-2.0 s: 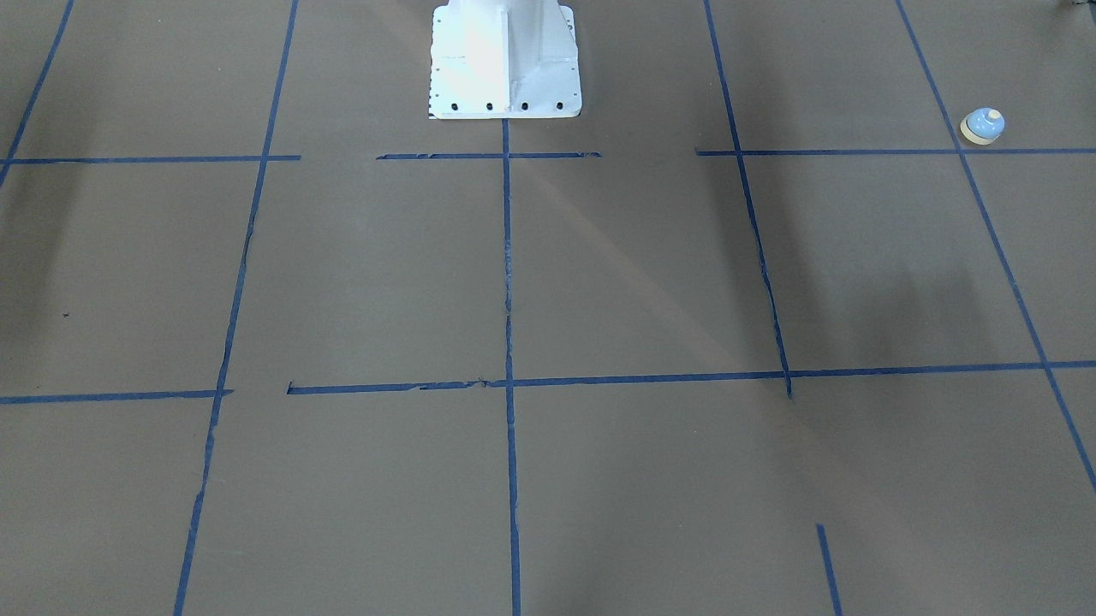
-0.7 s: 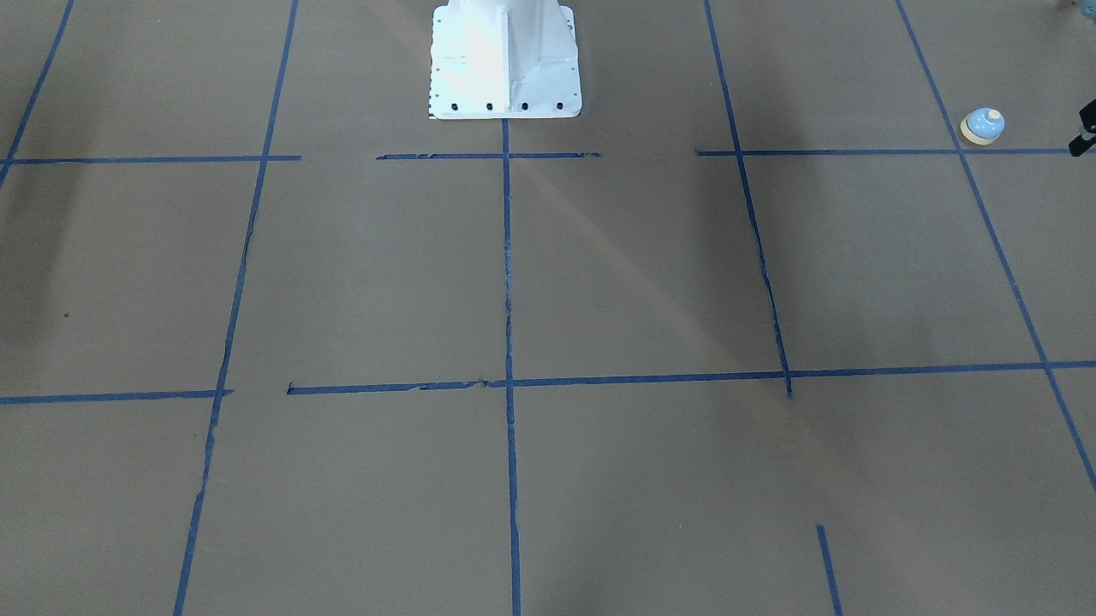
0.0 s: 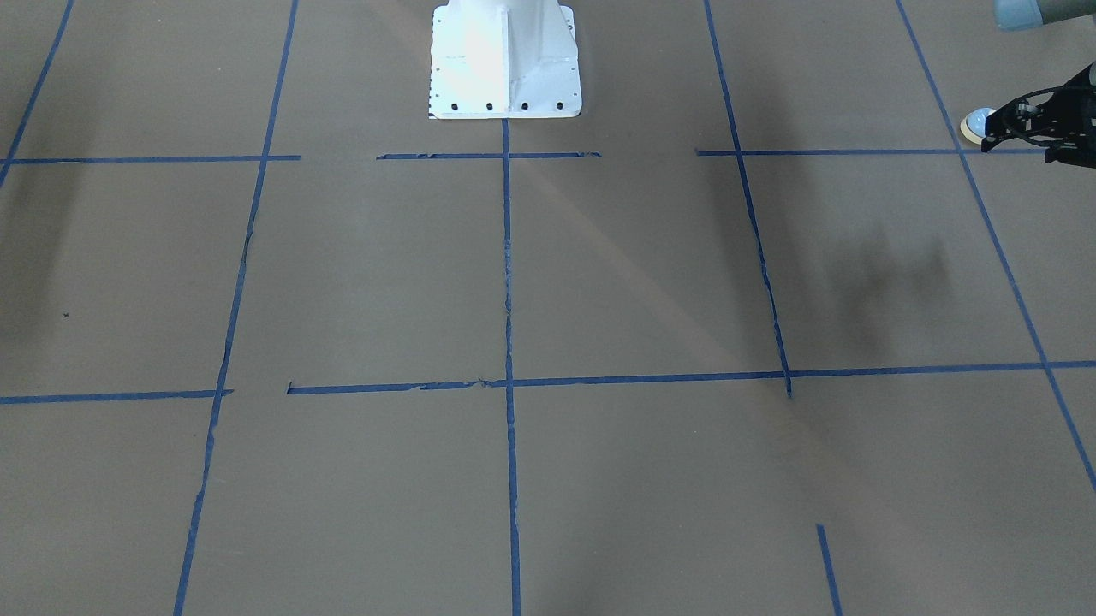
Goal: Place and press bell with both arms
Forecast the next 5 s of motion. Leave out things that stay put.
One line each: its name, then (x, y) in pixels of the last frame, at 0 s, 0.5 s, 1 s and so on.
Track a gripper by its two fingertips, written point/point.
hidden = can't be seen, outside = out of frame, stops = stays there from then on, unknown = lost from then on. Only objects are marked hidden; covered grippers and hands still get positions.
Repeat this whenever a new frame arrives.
small blue bell with cream base: (983, 125) (983, 125) (983, 125) (983, 125) (983, 125) (982, 133) (979, 146) (940, 179) (828, 254) (716, 329) (564, 323)
robot's left gripper: (1042, 159)/(984, 149) (1028, 149)/(976, 138) (1017, 140)/(968, 128) (1010, 136)/(962, 122) (1001, 134)/(958, 121) (989, 138)/(956, 127) (991, 153)/(954, 143) (978, 193)/(937, 185) (910, 267)/(865, 262) (742, 322)/(697, 323) (577, 321)/(534, 329)

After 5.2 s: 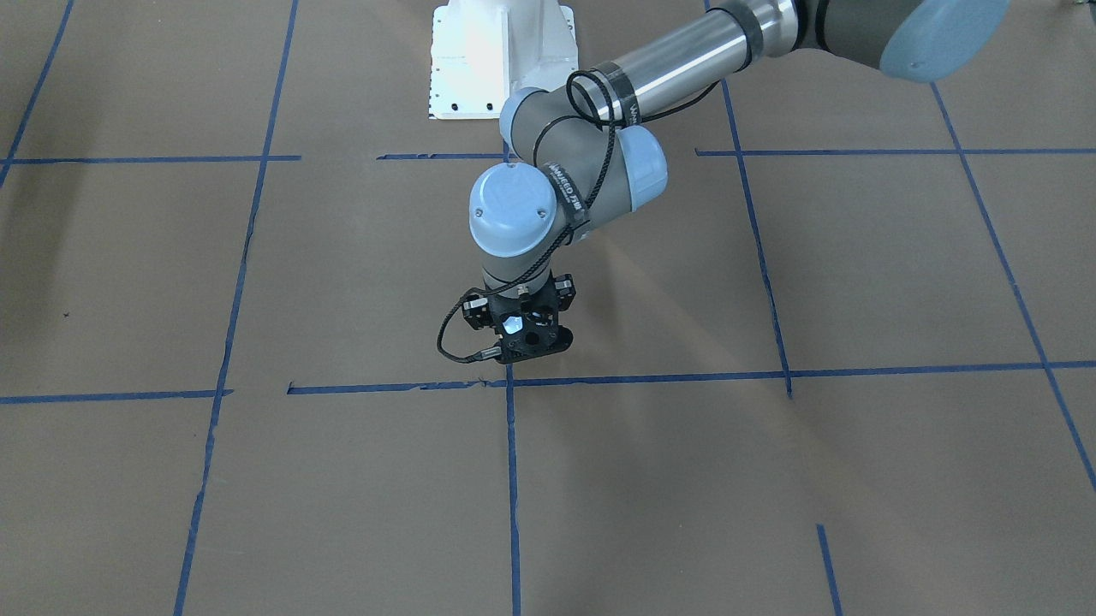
small blue bell with cream base: (514, 322) (514, 331) (514, 341) (514, 351) (514, 351) (514, 351) (514, 351) (514, 351) (514, 351) hidden hidden
robot's left gripper: (546, 320)/(504, 328) (526, 329)/(484, 338) (534, 336)/(490, 344) (560, 340)/(496, 349) (675, 327)/(607, 327) (892, 313)/(820, 300) (1078, 263)/(1004, 250) outside/(1087, 203) outside/(1089, 187) stops
robot's right gripper: outside outside outside outside outside (28, 275)/outside (226, 279)/(156, 297) (401, 248)/(336, 262) (518, 246)/(462, 249) (538, 311)/(521, 312) (522, 358)/(522, 358)

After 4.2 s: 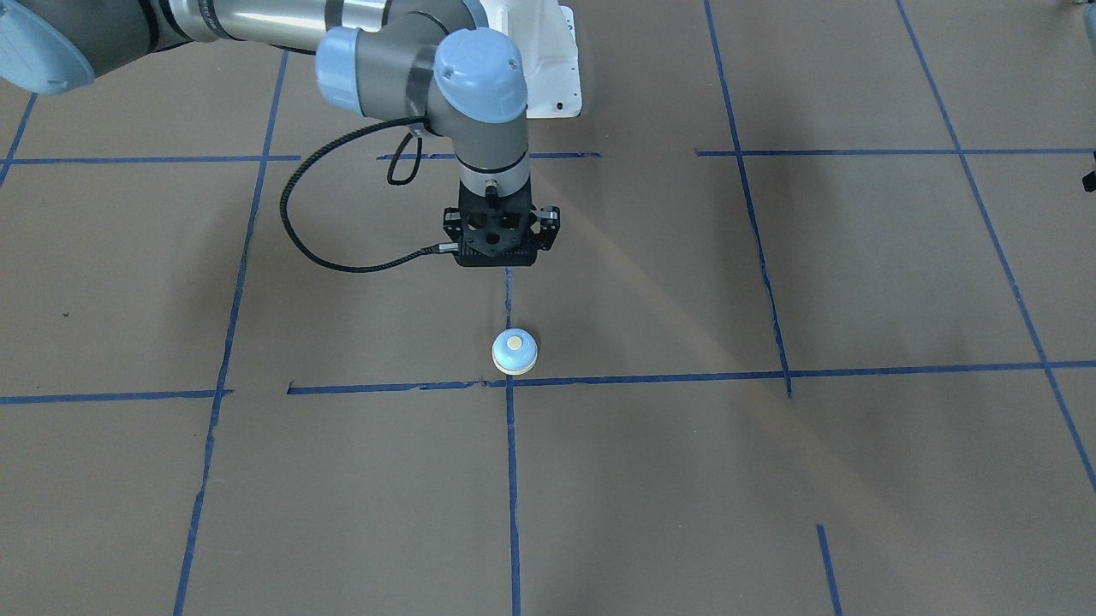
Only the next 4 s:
robot's right gripper: (538, 262)/(488, 264) (528, 336)/(528, 336) (521, 360)/(521, 360) (522, 353)/(522, 353) (524, 348)/(524, 348) (535, 344)/(535, 344) (494, 385)/(456, 386) (308, 402)/(227, 413) (53, 326)/outside

